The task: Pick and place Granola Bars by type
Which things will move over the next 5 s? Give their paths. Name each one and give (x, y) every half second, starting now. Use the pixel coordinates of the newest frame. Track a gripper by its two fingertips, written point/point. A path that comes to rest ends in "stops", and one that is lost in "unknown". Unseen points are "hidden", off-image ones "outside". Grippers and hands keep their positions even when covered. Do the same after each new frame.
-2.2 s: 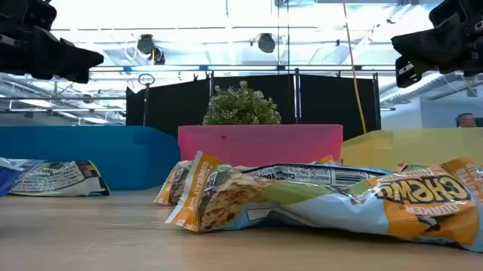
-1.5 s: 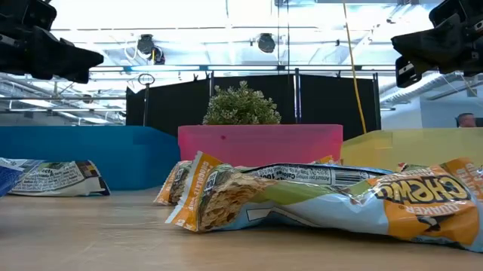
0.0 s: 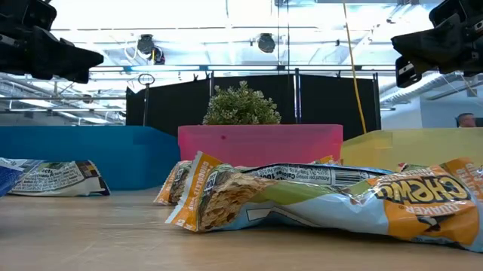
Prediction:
robot's left gripper: (102, 59)/(100, 58) (102, 60)/(100, 58) (102, 60)/(100, 58) (102, 60)/(100, 58) (102, 59)/(100, 58) (102, 60)/(100, 58) (102, 60)/(100, 58) (102, 59)/(100, 58) (102, 59)/(100, 57) (99, 49)/(96, 46) (114, 14)/(111, 11)
robot's right gripper: (398, 62)/(398, 62) (399, 62)/(399, 62) (399, 62)/(398, 62) (399, 62)/(399, 62) (399, 62)/(399, 62) (398, 62)/(398, 62) (399, 62)/(399, 62) (398, 61)/(398, 61) (398, 55)/(398, 55) (393, 46)/(393, 46) (374, 73)/(374, 73)

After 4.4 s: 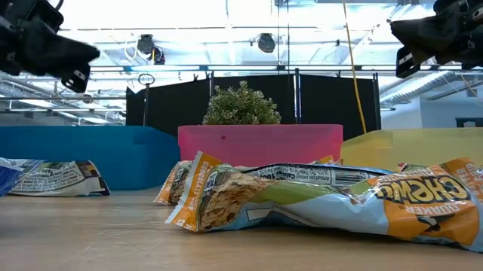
blue plastic bin: (88, 157) (88, 157) (88, 157) (88, 157) (88, 157) (88, 158) (88, 159) (85, 142) (82, 153) (82, 158) (82, 158)
robot's left gripper: (99, 52)/(96, 49) (104, 21)/(101, 18) (146, 22)/(144, 20) (83, 111)/(38, 90) (93, 136)/(52, 133) (80, 160)/(39, 167) (75, 197)/(32, 210) (83, 194)/(41, 206) (103, 168)/(64, 180) (97, 156)/(58, 170) (86, 149)/(44, 165)
robot's right gripper: (396, 46)/(396, 46) (374, 73)/(374, 73) (375, 63)/(375, 63) (376, 55)/(376, 55) (379, 47)/(379, 47) stops

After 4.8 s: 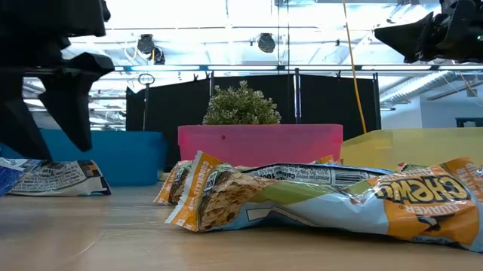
blue and white granola bar: (56, 178) (56, 178) (56, 178) (56, 178) (56, 178) (50, 179) (38, 172) (49, 134) (60, 96) (69, 76) (73, 101)
robot's left gripper: (90, 151)/(51, 167) (91, 149)/(51, 165) (92, 149)/(52, 165) (95, 148)/(53, 164) (80, 155)/(30, 171) (59, 182)/outside (51, 194)/outside (30, 210)/(6, 217) (68, 128)/(61, 130) (106, 64)/(104, 65) (82, 124)/(81, 125)

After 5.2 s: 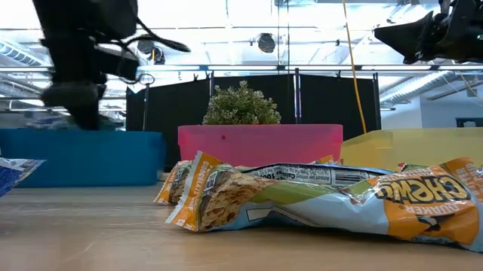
robot's left gripper: (95, 133)/(94, 134) (121, 154)/(121, 155) (117, 144)/(108, 155) (125, 122)/(121, 123) (110, 123)/(96, 123) (107, 147)/(95, 151) (84, 154)/(79, 154) (62, 153)/(57, 154) (77, 143)/(63, 142) (125, 54)/(90, 42) (146, 7)/(145, 7)

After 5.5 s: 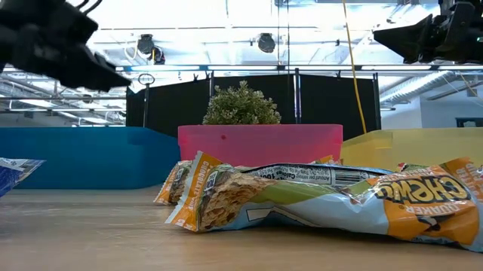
robot's left gripper: (130, 86)/(130, 86) (124, 92)/(123, 92) (124, 93)/(124, 93) (125, 93)/(122, 92) (125, 93)/(122, 92) (126, 92)/(123, 91) (135, 85)/(133, 84) (137, 88)/(136, 87) (134, 97)/(132, 96) (128, 100)/(126, 99) (130, 95)/(128, 93)
robot's right gripper: (378, 51)/(378, 51) (377, 52)/(377, 52) (377, 56)/(377, 56) (377, 56)/(377, 56) (377, 56)/(377, 56) (385, 49)/(385, 49) (353, 25)/(353, 25) outside outside outside outside

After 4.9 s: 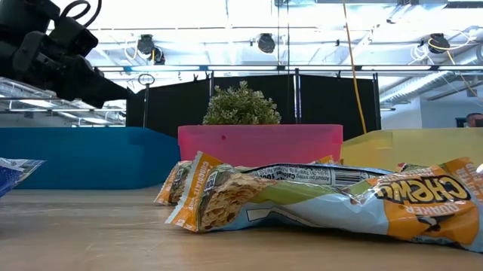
robot's right gripper: outside outside outside outside outside (419, 73)/(418, 73) (451, 165)/(449, 165) (461, 173)/(451, 169) (428, 111)/(422, 110) outside (373, 46)/(373, 46)

